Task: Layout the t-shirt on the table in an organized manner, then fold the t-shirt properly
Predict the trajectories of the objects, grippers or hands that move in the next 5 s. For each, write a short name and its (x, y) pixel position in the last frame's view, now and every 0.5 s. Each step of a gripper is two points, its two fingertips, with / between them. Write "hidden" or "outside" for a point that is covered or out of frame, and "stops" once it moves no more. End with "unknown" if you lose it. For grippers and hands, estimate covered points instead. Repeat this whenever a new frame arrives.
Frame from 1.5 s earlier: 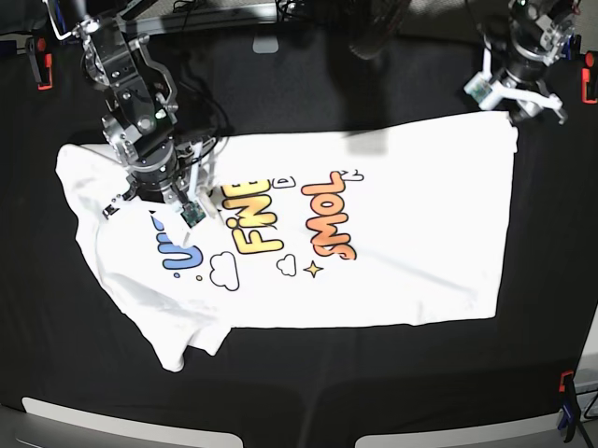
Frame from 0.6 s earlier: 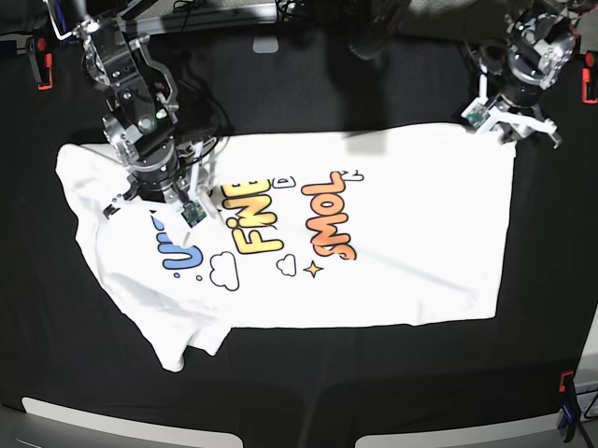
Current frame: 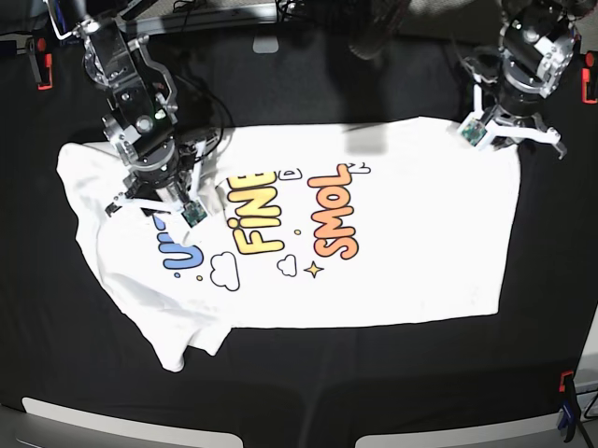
white printed t-shirt: (290, 227) (290, 227) (290, 227) (290, 229) (286, 232) (285, 245) stops
robot's left gripper: (505, 148)/(503, 146) (491, 150)/(490, 148) (503, 152)/(486, 138) (507, 159)/(506, 159) (492, 193)/(491, 193) (521, 201)/(520, 201) (519, 191)/(504, 178) (517, 191)/(502, 177) (531, 196)/(520, 185) (514, 213)/(513, 213) (529, 244)/(529, 244)
robot's right gripper: (180, 204)/(165, 214) (170, 213)/(170, 213) (164, 214)/(163, 214) (163, 214)/(163, 214) (155, 270)/(154, 270) (108, 281)/(108, 282) (119, 278)/(118, 279) (119, 278)/(118, 278) (119, 278)/(118, 279) (119, 278)/(118, 278) (115, 281)/(115, 282)

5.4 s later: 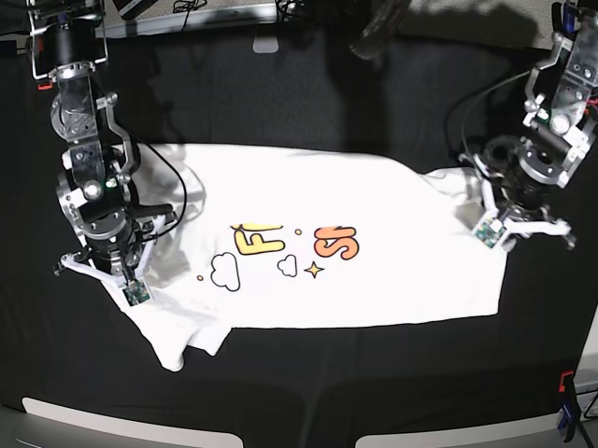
white printed t-shirt: (285, 244) (286, 243) (287, 243) (288, 225) (290, 204) (291, 189) (287, 202) (285, 214) (286, 220) (286, 226) (287, 232)
robot's left gripper: (497, 245)/(496, 245) (508, 228)/(508, 228) (507, 189)/(507, 188) (523, 121)/(522, 120) (543, 86)/(543, 86) (538, 53)/(538, 52) (524, 115)/(523, 115) (510, 190)/(509, 189) (503, 195)/(502, 195) (514, 199)/(513, 199) (538, 202)/(538, 202)
robot's right gripper: (125, 279)/(125, 280) (138, 273)/(138, 273) (173, 199)/(173, 200) (159, 85)/(159, 86) (93, 59)/(92, 59) (77, 53)/(77, 53) (87, 105)/(87, 105) (89, 195)/(89, 195) (105, 223)/(104, 223) (99, 248)/(99, 248) (92, 250)/(91, 250)

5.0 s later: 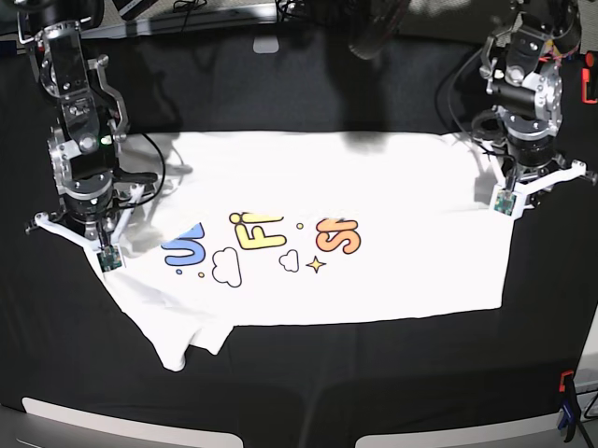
robot's left gripper: (538, 202)/(538, 202) (510, 221)/(510, 220) (514, 201)/(514, 201) (509, 215)/(508, 215) (524, 210)/(507, 203) (518, 211)/(502, 199) (476, 144)/(468, 125) (495, 145)/(486, 128) (488, 147)/(481, 135) (480, 128)/(480, 127) (479, 128)/(479, 128)
robot's right gripper: (92, 250)/(91, 250) (103, 254)/(102, 254) (111, 267)/(110, 267) (110, 267)/(110, 267) (124, 265)/(97, 275) (111, 251)/(84, 261) (144, 154)/(121, 176) (146, 141)/(123, 163) (160, 127)/(138, 150) (155, 102)/(137, 126) (109, 128)/(92, 150)

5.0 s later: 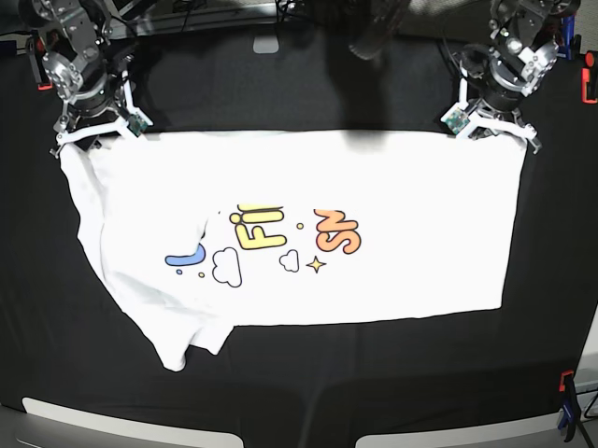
white printed t-shirt: (287, 231) (287, 231) (287, 231) (287, 231) (287, 231) (288, 229) (285, 200) (281, 193) (277, 186) stops
robot's left gripper: (479, 128)/(479, 128) (479, 128)/(479, 128) (478, 129)/(477, 129) (478, 129)/(477, 129) (478, 129)/(477, 129) (484, 132)/(484, 132) (495, 109)/(495, 109) (513, 93)/(513, 92) (494, 100)/(480, 83) (492, 106)/(481, 89) (490, 116)/(481, 101)
robot's right gripper: (109, 128)/(92, 150) (111, 135)/(95, 156) (138, 126)/(126, 148) (142, 126)/(130, 148) (126, 147)/(121, 155) (124, 151)/(123, 152) (114, 103)/(113, 104) (106, 83)/(106, 84) stops

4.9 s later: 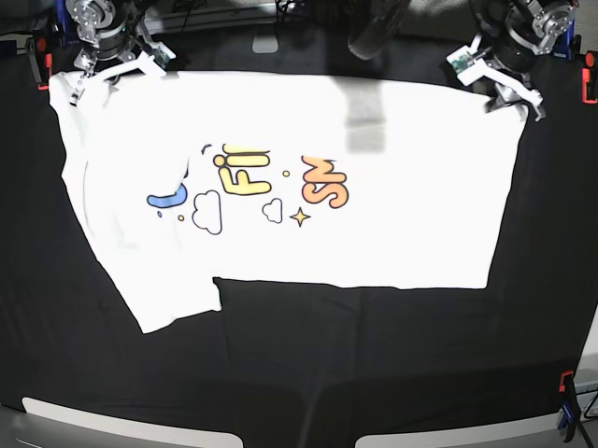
white printed t-shirt: (277, 186) (279, 181) (283, 161) (283, 156) stops
robot's left gripper: (492, 113)/(483, 98) (494, 100)/(493, 99) (497, 60)/(497, 59) (488, 66)/(488, 65) (520, 63)/(509, 46) (572, 80)/(559, 67) (556, 181)/(536, 170) (509, 288)/(488, 278) (505, 272)/(490, 272) (501, 242)/(489, 243) (468, 242)/(456, 242)
robot's right gripper: (104, 84)/(104, 85) (103, 87)/(103, 87) (104, 70)/(103, 70) (100, 66)/(100, 67) (111, 39)/(97, 61) (128, 45)/(109, 66) (117, 149)/(90, 165) (103, 228)/(74, 240) (102, 224)/(73, 237) stops

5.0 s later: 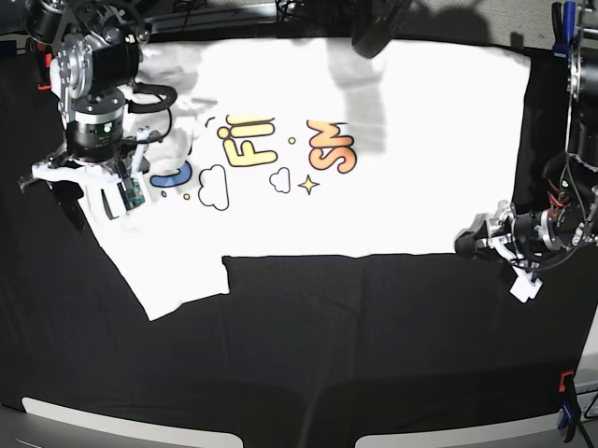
robot's left gripper: (468, 242)/(456, 242) (474, 246)/(462, 246) (468, 247)/(468, 247) (466, 249)/(465, 249) (466, 249)/(465, 249) (464, 249)/(463, 249) (443, 251)/(442, 251) (446, 254)/(446, 254) (467, 248)/(466, 248) stops
robot's right gripper: (105, 222)/(75, 233) (113, 215)/(83, 226) (120, 223)/(91, 232) (115, 279)/(90, 280) (124, 271)/(105, 269) (123, 252)/(114, 251) (118, 256)/(117, 256) (131, 279)/(130, 279) (127, 276)/(127, 276) (118, 248)/(118, 248) (108, 284)/(90, 284)

